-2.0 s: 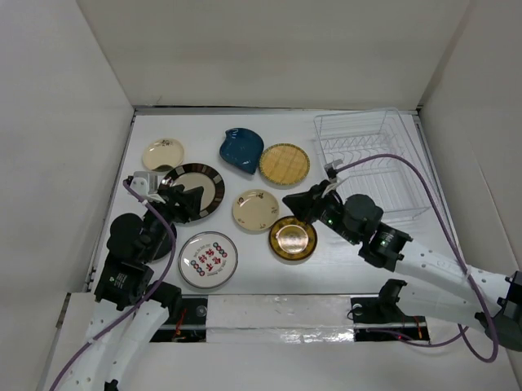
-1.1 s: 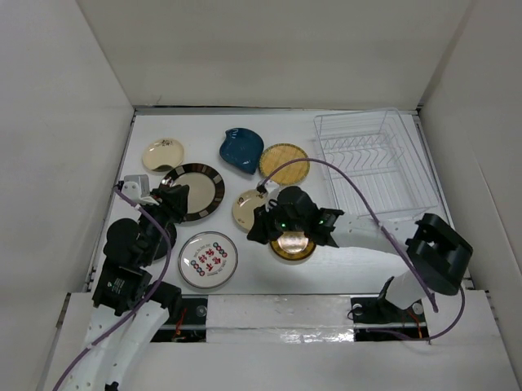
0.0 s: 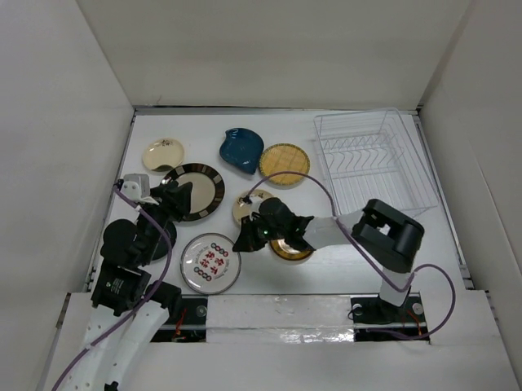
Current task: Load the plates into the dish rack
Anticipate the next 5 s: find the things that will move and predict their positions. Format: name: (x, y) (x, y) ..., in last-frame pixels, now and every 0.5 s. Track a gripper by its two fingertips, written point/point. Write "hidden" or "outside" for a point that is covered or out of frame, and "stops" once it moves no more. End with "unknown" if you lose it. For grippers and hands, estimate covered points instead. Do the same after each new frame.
white plate with red characters: (210, 263) (285, 213) (366, 160) (424, 117) (412, 120) (399, 133) (397, 139) stops
cream floral plate: (255, 210) (255, 210) (255, 210) (255, 210) (255, 210) (255, 210) (255, 210) (255, 210) (255, 210) (254, 210) (272, 197)
robot's left gripper: (179, 179)/(189, 180) (171, 182)/(181, 183) (163, 190)/(174, 192) (161, 192)/(174, 195) (161, 192)/(174, 195) (161, 192)/(174, 195) (161, 192)/(174, 195) (171, 188)/(171, 188) (172, 184)/(179, 185) stops
robot's right gripper: (233, 248)/(234, 248) (339, 126)/(340, 127) (435, 109)/(436, 109) (440, 117)/(441, 117) (432, 117)/(433, 117) (417, 132)/(418, 132) (398, 121)/(413, 123) (260, 163)/(260, 163) (273, 196)/(283, 194) (273, 205)/(276, 205) (273, 187)/(273, 187)

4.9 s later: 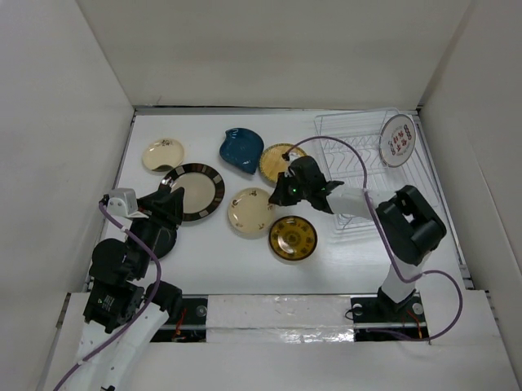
cream floral plate: (251, 211) (329, 157) (395, 113) hidden (387, 146) (387, 146) (387, 146) (387, 146) (387, 146) (387, 146) hidden
yellow patterned plate with brown rim: (293, 238) (293, 238) (293, 238) (293, 238) (293, 238) (293, 238) (293, 238) (292, 239) (277, 245) (279, 209) (333, 125)
robot's left gripper: (172, 184)/(180, 185) (166, 188)/(176, 189) (161, 192)/(171, 194) stops
robot's right gripper: (270, 199)/(270, 199) (364, 107)/(364, 107) (420, 111)/(420, 111) (414, 125)/(414, 125) (396, 143)/(399, 143) (364, 124)/(377, 124) (285, 195)/(294, 187) (289, 218)/(302, 207) (285, 232)/(285, 232) (283, 194)/(283, 194) (378, 119)/(378, 119)

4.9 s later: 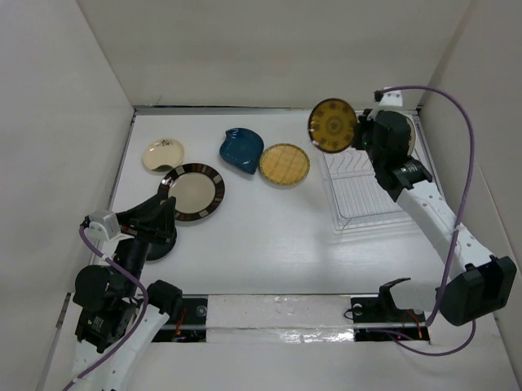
yellow patterned plate with brown rim: (333, 125) hidden hidden hidden (378, 147) stops
woven bamboo plate: (284, 164) (284, 164) (284, 164) (284, 164) (284, 164) (284, 164) (284, 164) (283, 162) (282, 165) (293, 155) (324, 116)
robot's right gripper: (357, 126)/(357, 126) (409, 121)/(409, 121) (404, 137)/(404, 137) (383, 146)/(396, 147) (315, 119)/(315, 119) (268, 181)/(285, 188) (275, 181)/(282, 197) (277, 175)/(279, 185) (279, 180)/(280, 182) (282, 183)/(283, 185) (287, 154)/(289, 155)

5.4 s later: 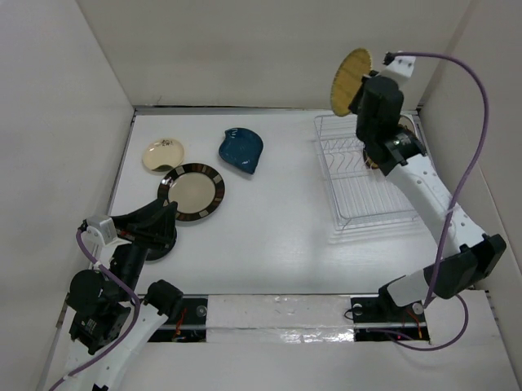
woven bamboo plate: (351, 82) (366, 98) (369, 121) (371, 143) (372, 144) (372, 144) (372, 144) (372, 144) (372, 144) (372, 144) hidden
small black plate: (155, 239) (155, 239) (155, 239) (155, 239) (155, 239) (155, 239) (155, 239) (153, 240) (167, 229) (255, 168) (346, 107)
robot's left gripper: (165, 195)/(174, 198) (167, 195)/(176, 198) (167, 196)/(176, 198) (167, 196)/(176, 198) (167, 194)/(176, 196) (154, 191)/(154, 191) (144, 190)/(148, 189) (154, 186)/(160, 185) (154, 187)/(160, 186) (154, 189)/(164, 188) (162, 192)/(173, 193)
robot's right gripper: (363, 89)/(365, 89) (387, 106)/(389, 106) (387, 120)/(389, 119) (380, 137)/(382, 137) (355, 127)/(376, 127) (223, 189)/(223, 189) (174, 241)/(189, 237) (171, 235)/(174, 235) (189, 240)/(189, 240) (273, 143)/(273, 143) (388, 128)/(388, 128)

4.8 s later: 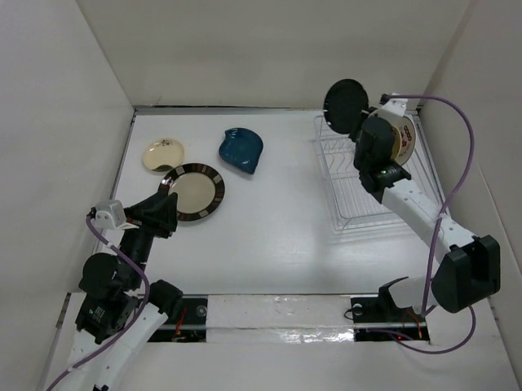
small black plate: (346, 107) hidden hidden (360, 147) stops
blue leaf-shaped dish: (241, 150) (241, 150) (241, 150) (241, 150) (241, 150) (241, 150) (241, 150) (240, 154) (276, 113) hidden (357, 124)
robot's right gripper: (364, 118)/(364, 118) (386, 138)/(386, 138) (384, 133)/(384, 133) (365, 152)/(374, 152) (319, 123)/(319, 123) (251, 140)/(269, 142) (252, 145)/(261, 150) (257, 151)/(258, 151) (293, 107)/(294, 107) (380, 99)/(381, 99) (371, 109)/(373, 108)

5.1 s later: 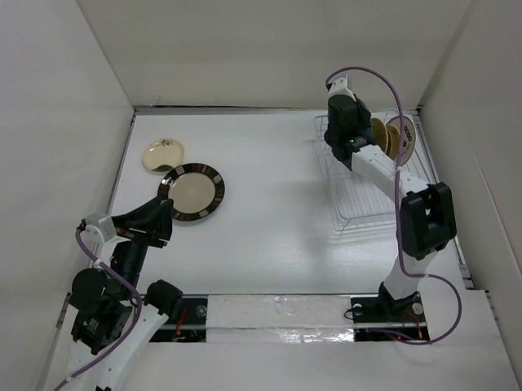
blue leaf-shaped dish: (357, 124) (353, 137) (351, 140) (349, 144) (347, 148) stops
large plate with dark striped rim: (192, 191) (192, 191) (192, 191) (192, 191) (192, 191) (192, 191) (192, 191) (192, 193) (193, 198) (193, 204) (193, 204)
robot's left gripper: (161, 194)/(169, 195) (161, 194)/(169, 196) (161, 194)/(169, 196) (161, 194)/(169, 196) (161, 194)/(169, 196) (168, 192)/(170, 192) (174, 188)/(174, 188) (181, 181)/(185, 181) (177, 162)/(189, 157) (148, 170)/(155, 159) (143, 165)/(148, 155)
robot's right gripper: (370, 112)/(372, 112) (364, 125)/(366, 124) (360, 129)/(361, 129) (353, 140)/(355, 140) (345, 141)/(366, 139) (277, 119)/(277, 119) (222, 177)/(233, 176) (213, 183)/(221, 183) (219, 210)/(223, 210) (215, 218)/(231, 216) (232, 211)/(249, 204)

